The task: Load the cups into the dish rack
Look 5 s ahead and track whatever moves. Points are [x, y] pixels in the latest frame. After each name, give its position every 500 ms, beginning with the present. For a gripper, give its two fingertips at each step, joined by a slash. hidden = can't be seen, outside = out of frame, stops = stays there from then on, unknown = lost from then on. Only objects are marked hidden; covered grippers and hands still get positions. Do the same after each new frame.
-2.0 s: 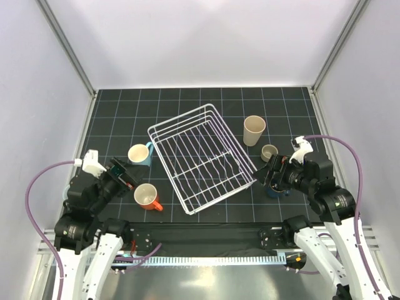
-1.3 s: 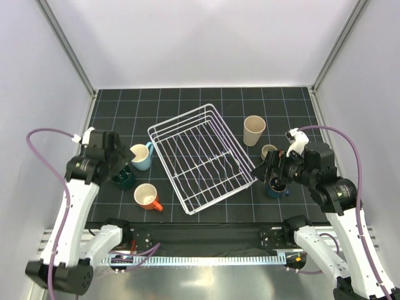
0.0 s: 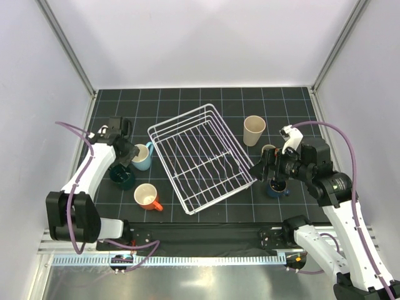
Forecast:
light blue mug: [141, 156] [142, 156] [135, 154] [128, 139] [175, 131] [190, 141] [197, 149] [199, 152] [199, 155] [201, 158] [197, 156]
left gripper: [139, 151]/[125, 166] [138, 154]/[133, 158] [132, 153]/[128, 156] [123, 148]/[119, 151] [165, 138]/[162, 142] [179, 146]/[178, 150] [185, 153]/[184, 158] [186, 155]/[186, 159] [187, 158]/[186, 161] [189, 160]/[188, 163] [185, 154]/[184, 153]
right gripper: [249, 171]/[259, 178] [248, 171]/[258, 178] [248, 171]/[258, 178] [241, 166]/[251, 171] [210, 154]/[220, 176] [230, 152]/[218, 170] [217, 144]/[208, 162] [217, 143]/[208, 166] [211, 134]/[202, 159] [205, 133]/[196, 153] [221, 146]/[218, 151]

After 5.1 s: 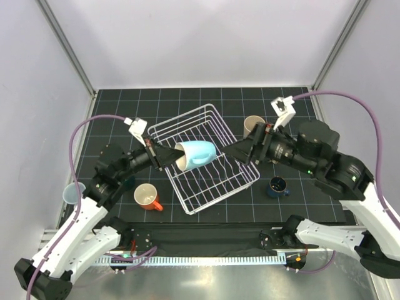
light blue mug: [196, 155] [188, 159] [188, 158] [188, 156] [188, 153] [194, 145] [197, 129] [198, 127] [202, 127] [201, 125] hidden
left gripper: [184, 153]/[183, 151] [175, 154]/[173, 151] [173, 152]/[171, 149] [171, 150]/[170, 147] [170, 149]/[168, 146] [166, 149]/[154, 141] [155, 149]/[144, 145] [151, 158]/[137, 154] [152, 166]/[135, 159] [153, 167]/[136, 160] [157, 171]/[138, 166]
right gripper: [224, 148]/[222, 151] [215, 163]/[214, 169] [198, 164]/[202, 175] [190, 164]/[198, 174] [186, 167]/[191, 171] [190, 159]/[193, 163] [197, 141]/[200, 145] [199, 138]/[202, 140] [203, 137]/[206, 138] [203, 135]/[207, 136] [197, 138]/[215, 141]

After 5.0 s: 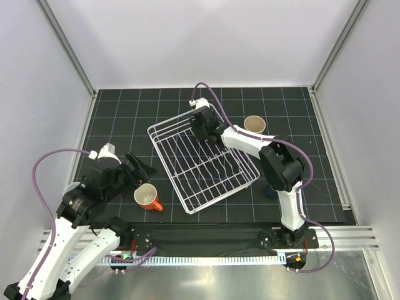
orange mug: [147, 197] [147, 197] [147, 197] [147, 197] [142, 197] [150, 183] [174, 157] [173, 152] [170, 152] [172, 133] [182, 135]
left gripper: [157, 171]/[138, 165] [155, 175]/[130, 191] [154, 180]/[133, 196] [147, 191]/[145, 190] [143, 192]/[146, 188] [153, 176]/[155, 174] [172, 157]/[172, 155] [167, 156]/[165, 154] [161, 156]/[153, 156] [143, 163]/[130, 163] [146, 169]/[132, 167]
right gripper: [196, 137]/[214, 141] [209, 139]/[223, 143] [225, 154]/[238, 157] [236, 158]/[243, 166] [233, 160]/[241, 169] [213, 171]/[224, 178] [184, 189]/[189, 192] [173, 176]/[180, 179] [169, 170]/[173, 173] [178, 146]/[181, 149] [185, 146]/[188, 148]

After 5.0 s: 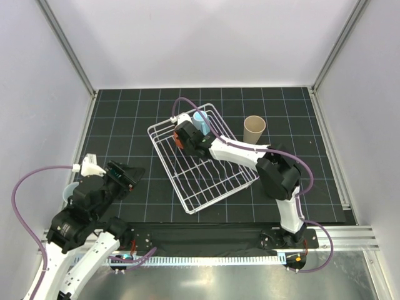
dark green mug: hidden hidden hidden hidden hidden [123, 177] [122, 178] [129, 176] [144, 174] [145, 186] [147, 197]
left gripper: [146, 169]/[132, 167] [147, 170]/[132, 168] [146, 174]/[129, 169] [146, 174]/[126, 168] [147, 171]/[124, 168] [146, 168]/[120, 168] [142, 170]/[124, 174] [143, 168]/[133, 171] [151, 168]/[144, 171] [153, 179]/[142, 184] [154, 188]/[139, 194]
right gripper: [185, 146]/[188, 148] [183, 143]/[186, 145] [181, 146]/[189, 143] [190, 150]/[204, 153] [211, 158]/[224, 168] [225, 165]/[238, 179] [226, 168]/[240, 181] [225, 170]/[239, 182] [222, 173]/[235, 185] [220, 175]/[233, 186] [217, 177]/[230, 187]

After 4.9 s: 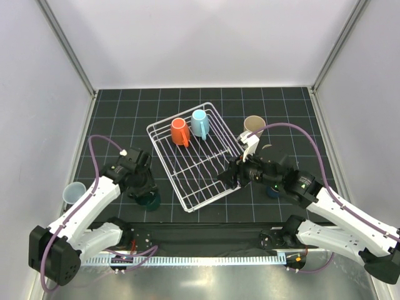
dark green mug: [147, 197] [147, 197] [147, 197] [147, 197] [148, 196] [152, 191] [155, 189] [155, 176] [164, 163] [168, 160] [169, 163]
left gripper: [154, 189]/[140, 196] [152, 178]/[130, 181] [156, 177]/[126, 177] [154, 179]/[123, 179] [152, 186]/[127, 188] [152, 183]/[139, 187] [151, 185]/[142, 187] [148, 174]/[142, 178] [155, 167]/[151, 170] [160, 166]/[157, 168] [160, 169]/[157, 167]
right gripper: [217, 177]/[230, 187] [217, 177]/[230, 187] [217, 179]/[230, 188] [217, 179]/[231, 189] [218, 180]/[231, 189] [219, 180]/[232, 189] [218, 181]/[231, 189] [215, 182]/[225, 190] [193, 189]/[200, 193] [178, 186]/[185, 189] [170, 180]/[175, 184]

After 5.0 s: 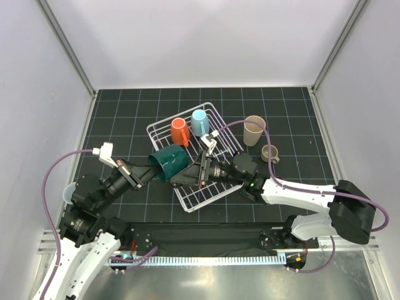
dark green mug: [169, 163] [166, 163] [167, 135] [165, 135] [166, 141] stops
left gripper: [160, 169]/[157, 167] [159, 171]/[154, 167] [135, 172]/[127, 172] [129, 176]/[119, 173] [122, 179]/[110, 173] [119, 179]/[107, 172] [119, 181]/[106, 173] [123, 182]/[110, 173] [130, 173]/[112, 174] [120, 167]/[102, 171] [107, 164]/[89, 170]
right gripper: [170, 180]/[176, 184] [165, 182]/[169, 184] [169, 151]/[172, 155] [167, 150]/[170, 152] [168, 153]/[171, 155] [168, 154]/[171, 155] [169, 151]/[172, 153] [168, 154]/[177, 154] [168, 155]/[182, 154] [191, 158]/[202, 165] [205, 165]/[216, 175]

